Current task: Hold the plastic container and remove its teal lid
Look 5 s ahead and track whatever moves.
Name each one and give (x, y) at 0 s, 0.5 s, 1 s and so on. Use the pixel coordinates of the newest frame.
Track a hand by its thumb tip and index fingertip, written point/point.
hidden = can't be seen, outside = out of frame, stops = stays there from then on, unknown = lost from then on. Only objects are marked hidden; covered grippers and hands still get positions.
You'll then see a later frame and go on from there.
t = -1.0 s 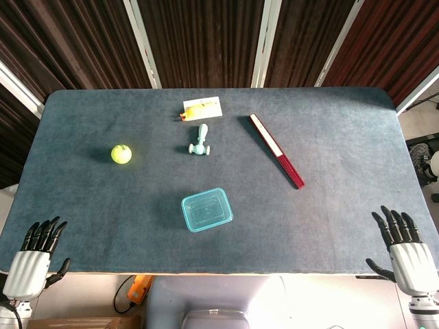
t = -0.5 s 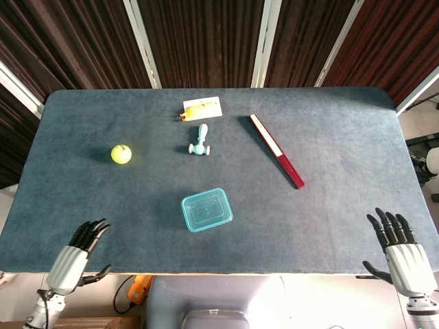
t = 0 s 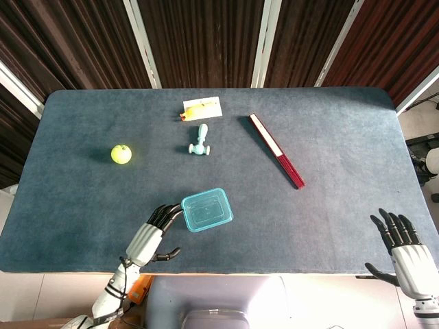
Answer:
teal plastic lid: (207, 210) (207, 210) (207, 210) (207, 208) (208, 208) (215, 223) (219, 229) stops
clear plastic container: (207, 211) (207, 211) (207, 211) (208, 210) (208, 210) (215, 224) (219, 230) stops
left robot hand: (180, 248)/(183, 210) (193, 236)/(196, 199) (200, 233)/(202, 195) (203, 231)/(206, 193) (204, 230)/(206, 193) (208, 244)/(215, 214) (211, 251)/(221, 220) stops
right robot hand: (366, 263)/(371, 215) (369, 265)/(375, 216) (370, 265)/(375, 217) (371, 265)/(377, 217) (369, 265)/(375, 217) (352, 260)/(348, 214) (288, 243)/(274, 219) (259, 247)/(248, 229) (245, 248)/(235, 233) (241, 250)/(230, 234) (238, 251)/(228, 235)

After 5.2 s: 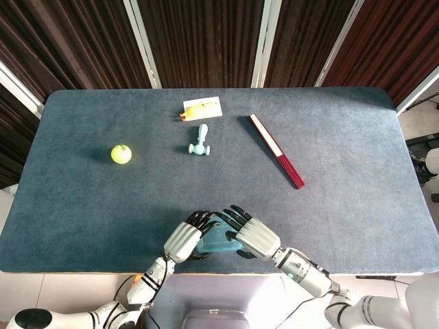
teal plastic lid: (219, 232) (219, 232) (219, 230) (218, 229) (219, 228) (219, 229) (219, 229) (219, 226) (226, 213) (253, 191) (275, 192)
left robot hand: (211, 254)/(221, 223) (210, 253)/(221, 223) (209, 253)/(220, 223) (208, 252)/(218, 223) (207, 252)/(219, 224) (207, 253)/(219, 225) (205, 250)/(217, 224) (202, 246)/(214, 220) (196, 236)/(207, 207) (172, 224)/(179, 192) (136, 221)/(139, 188)
right robot hand: (237, 252)/(227, 234) (238, 249)/(228, 233) (237, 246)/(228, 229) (236, 241)/(227, 224) (235, 235)/(226, 219) (235, 234)/(225, 218) (234, 234)/(224, 219) (235, 232)/(224, 218) (242, 224)/(233, 210) (268, 205)/(261, 193) (286, 212)/(272, 186)

